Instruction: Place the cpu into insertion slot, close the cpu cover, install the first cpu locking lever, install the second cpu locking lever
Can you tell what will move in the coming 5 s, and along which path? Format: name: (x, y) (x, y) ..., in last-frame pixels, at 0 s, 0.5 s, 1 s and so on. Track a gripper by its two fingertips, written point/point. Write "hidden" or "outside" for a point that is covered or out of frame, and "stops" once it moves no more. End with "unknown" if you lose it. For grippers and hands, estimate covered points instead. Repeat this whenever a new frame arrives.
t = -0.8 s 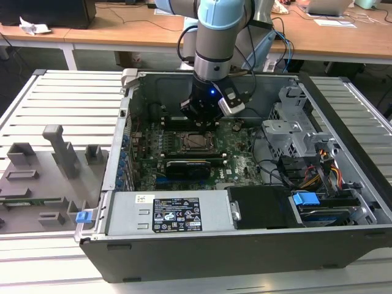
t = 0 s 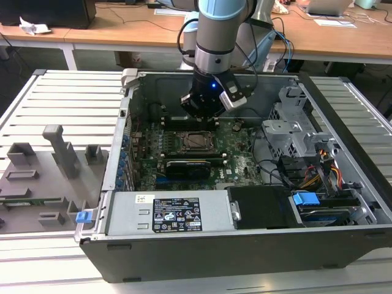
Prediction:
gripper: (203, 128)/(203, 128) (203, 128)/(203, 128) (203, 129)/(203, 129) (204, 129)/(203, 129) (204, 130)/(203, 130) (204, 128)/(204, 128) (205, 123)/(205, 123) (205, 126)/(205, 126) (206, 131)/(206, 131) (206, 132)/(206, 132) (207, 138)/(207, 138)

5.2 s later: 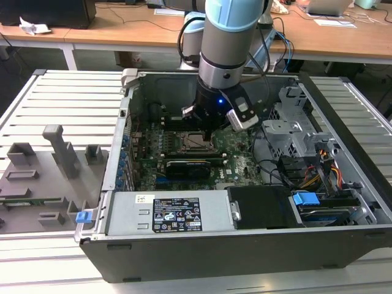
gripper: (207, 139)/(207, 139) (207, 142)/(207, 142) (193, 145)/(193, 145) (192, 147)/(191, 147) (189, 147)/(189, 148) (187, 149)/(187, 149) (186, 150)/(186, 150) (186, 151)/(186, 151) (183, 152)/(183, 152) stops

